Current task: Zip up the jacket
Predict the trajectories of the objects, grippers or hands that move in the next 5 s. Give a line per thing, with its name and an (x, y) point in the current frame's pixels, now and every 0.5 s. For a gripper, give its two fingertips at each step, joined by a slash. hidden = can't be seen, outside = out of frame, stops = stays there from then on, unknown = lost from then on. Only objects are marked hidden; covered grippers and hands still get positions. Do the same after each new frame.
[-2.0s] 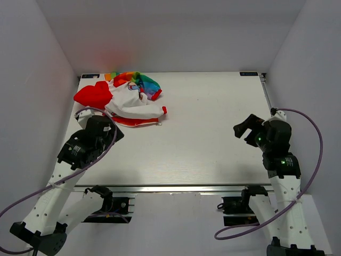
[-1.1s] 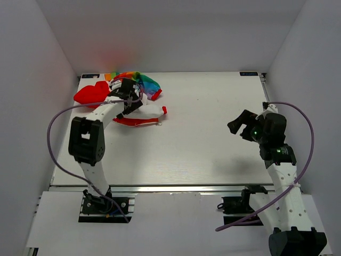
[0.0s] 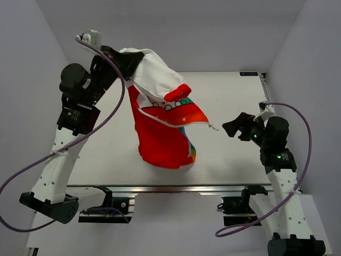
rainbow and white jacket with red hood: (163, 111) (148, 157) (148, 157) (147, 157) (146, 155) (145, 147) (141, 142) (139, 141) (142, 139) (141, 137) (140, 135)
robot's left gripper: (141, 52)/(141, 52) (121, 119)/(137, 110) (117, 152)/(132, 142) (123, 167)/(125, 166) (111, 153)/(111, 153) (107, 128)/(107, 128) (92, 124)/(101, 111) (98, 146)/(109, 132) (111, 165)/(122, 152) (116, 161)/(121, 155) (111, 145)/(111, 145)
robot's right gripper: (223, 124)/(237, 126) (213, 133)/(227, 133) (184, 151)/(197, 144) (148, 150)/(156, 136) (133, 146)/(134, 145) (150, 124)/(150, 124) (155, 140)/(163, 134) (151, 182)/(158, 166) (150, 184)/(154, 175) (151, 173)/(151, 173) (162, 158)/(162, 158)

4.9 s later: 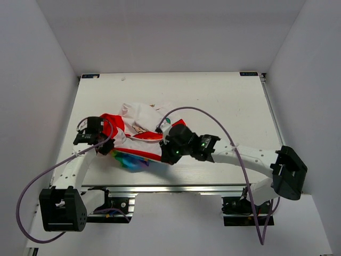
rainbow and white jacket with red hood: (140, 135) (139, 135) (139, 135) (139, 135) (156, 129) (182, 133) (179, 137) (178, 137) (177, 137) (180, 141) (180, 141)
robot's left gripper: (111, 147)/(111, 147) (116, 133)/(121, 127) (116, 123)/(130, 112) (121, 150)/(135, 141) (148, 125)/(163, 123) (142, 134)/(158, 132) (129, 149)/(146, 145) (117, 166)/(134, 159) (120, 162)/(137, 156) (125, 159)/(142, 154) (135, 155)/(152, 151)
robot's right gripper: (161, 160)/(161, 160) (174, 139)/(176, 139) (174, 125)/(188, 121) (165, 128)/(178, 123) (169, 163)/(181, 157) (186, 161)/(202, 157) (173, 126)/(190, 122) (151, 119)/(164, 115) (154, 112)/(154, 112) (183, 134)/(191, 133) (177, 118)/(194, 115)

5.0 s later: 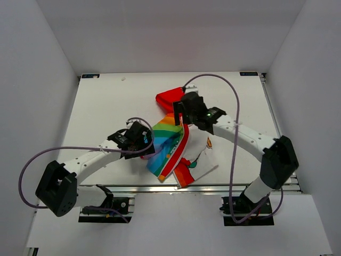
rainbow and white jacket with red hood: (180, 141) (180, 141) (177, 139) (169, 140) (167, 140) (166, 140) (164, 133) (159, 126) (154, 125) stops
robot's left gripper: (135, 155)/(152, 151) (152, 142)/(163, 141) (145, 126)/(145, 126) (117, 127)/(117, 127) (112, 128)/(125, 119) (148, 155)/(163, 151) (152, 154)/(167, 149) (133, 142)/(147, 135) (125, 135)/(140, 127) (126, 154)/(141, 146) (127, 153)/(142, 146)
robot's right gripper: (177, 118)/(193, 115) (182, 117)/(188, 116) (180, 119)/(180, 119) (180, 108)/(180, 108) (183, 119)/(197, 114) (185, 173)/(198, 167) (186, 151)/(201, 151) (184, 143)/(199, 143) (167, 155)/(179, 146) (182, 163)/(192, 156) (182, 161)/(182, 161)

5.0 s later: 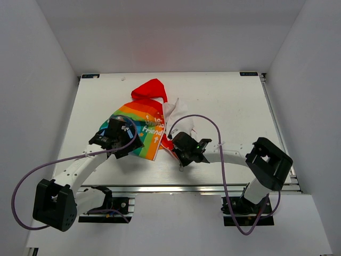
robot's left gripper: (128, 153)/(143, 145) (149, 150)/(162, 145) (161, 150)/(171, 146) (162, 151)/(171, 147) (168, 150)/(168, 150) (166, 147)/(166, 147) (166, 148)/(166, 148) (164, 150)/(164, 150) (158, 152)/(168, 148) (162, 153)/(167, 152) (164, 156)/(168, 156)
robot's right gripper: (181, 162)/(181, 162) (177, 161)/(177, 161) (172, 158)/(172, 158) (170, 157)/(170, 157) (169, 159)/(169, 159) (168, 164)/(174, 161) (162, 161)/(171, 158) (167, 161)/(167, 161) (166, 162)/(166, 162) (168, 168)/(168, 168) (168, 166)/(168, 166)

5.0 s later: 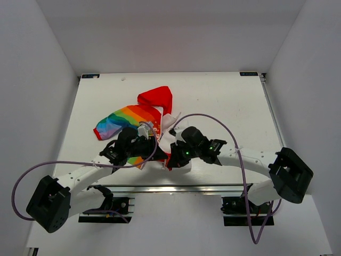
rainbow and white jacket with red hood: (151, 130) (151, 130) (151, 130) (151, 130) (150, 130) (149, 122) stops
robot's left gripper: (165, 156)/(168, 156) (167, 157)/(167, 157) (167, 155)/(167, 155) (152, 158)/(164, 154) (128, 167)/(144, 160) (128, 162)/(144, 156) (136, 156)/(153, 153) (139, 152)/(154, 150) (139, 152)/(154, 151) (152, 148)/(152, 148) (152, 155)/(152, 155)
robot's right gripper: (167, 166)/(167, 166) (164, 165)/(167, 163) (165, 162)/(165, 162) (170, 158)/(170, 158) (179, 159)/(179, 159) (184, 142)/(184, 142) (184, 133)/(184, 133) (183, 138)/(183, 138) (184, 138)/(184, 138) (186, 139)/(186, 139) (179, 145)/(179, 145)

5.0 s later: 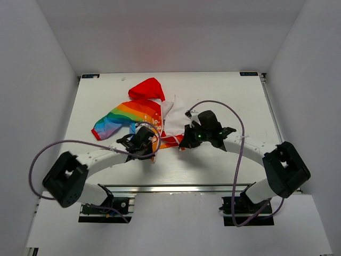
rainbow and white jacket with red hood: (148, 120) (149, 128) stops
robot's left gripper: (152, 155)/(152, 155) (160, 141)/(160, 141) (160, 142)/(160, 142) (160, 139)/(160, 139) (160, 139)/(160, 139) (159, 139)/(159, 139) stops
robot's right gripper: (179, 145)/(179, 145) (167, 146)/(167, 146) (168, 150)/(168, 150) (167, 147)/(167, 147) (165, 147)/(165, 147) (165, 143)/(165, 143) (167, 146)/(167, 146) (166, 146)/(166, 146) stops

